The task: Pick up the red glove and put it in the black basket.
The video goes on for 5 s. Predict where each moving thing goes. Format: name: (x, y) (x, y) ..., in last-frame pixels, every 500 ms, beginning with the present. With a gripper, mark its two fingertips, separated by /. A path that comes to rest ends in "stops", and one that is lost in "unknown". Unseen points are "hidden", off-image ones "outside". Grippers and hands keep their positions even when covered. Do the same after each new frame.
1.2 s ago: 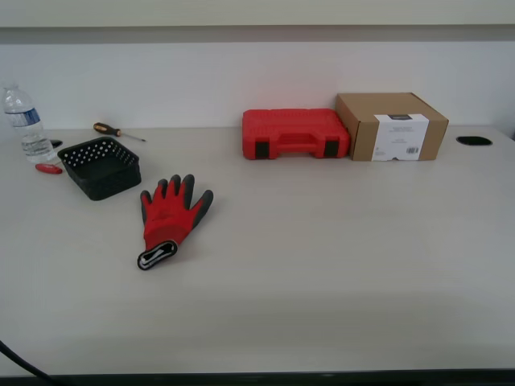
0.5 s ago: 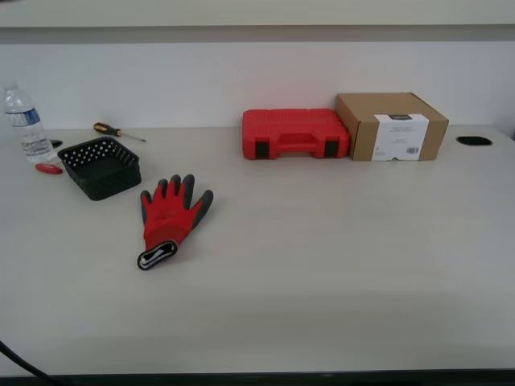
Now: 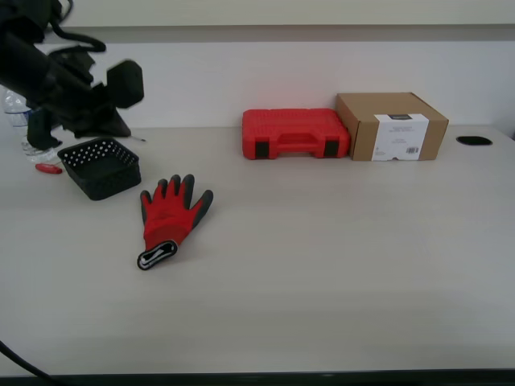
red and black work glove: (171, 218) (171, 218) (171, 218) (171, 218) (171, 219) (173, 214) (170, 173) (146, 129) (116, 140) (108, 151) (108, 153)
robot's left gripper: (136, 136)/(136, 136) (166, 197)/(166, 197) (153, 208)/(168, 206) (158, 221)/(173, 221) (156, 252)/(180, 252) (171, 261)/(176, 261) (182, 170)/(182, 170) (118, 120)/(118, 120) (101, 142)/(102, 142) (95, 168)/(95, 168) (91, 162)/(99, 162)

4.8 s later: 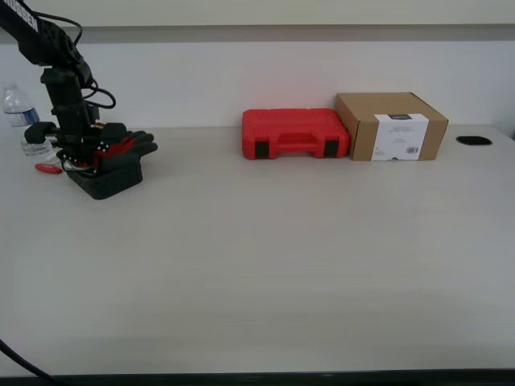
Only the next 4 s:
robot's left gripper: (96, 167)/(96, 167) (83, 138)/(99, 138) outside outside outside outside stops

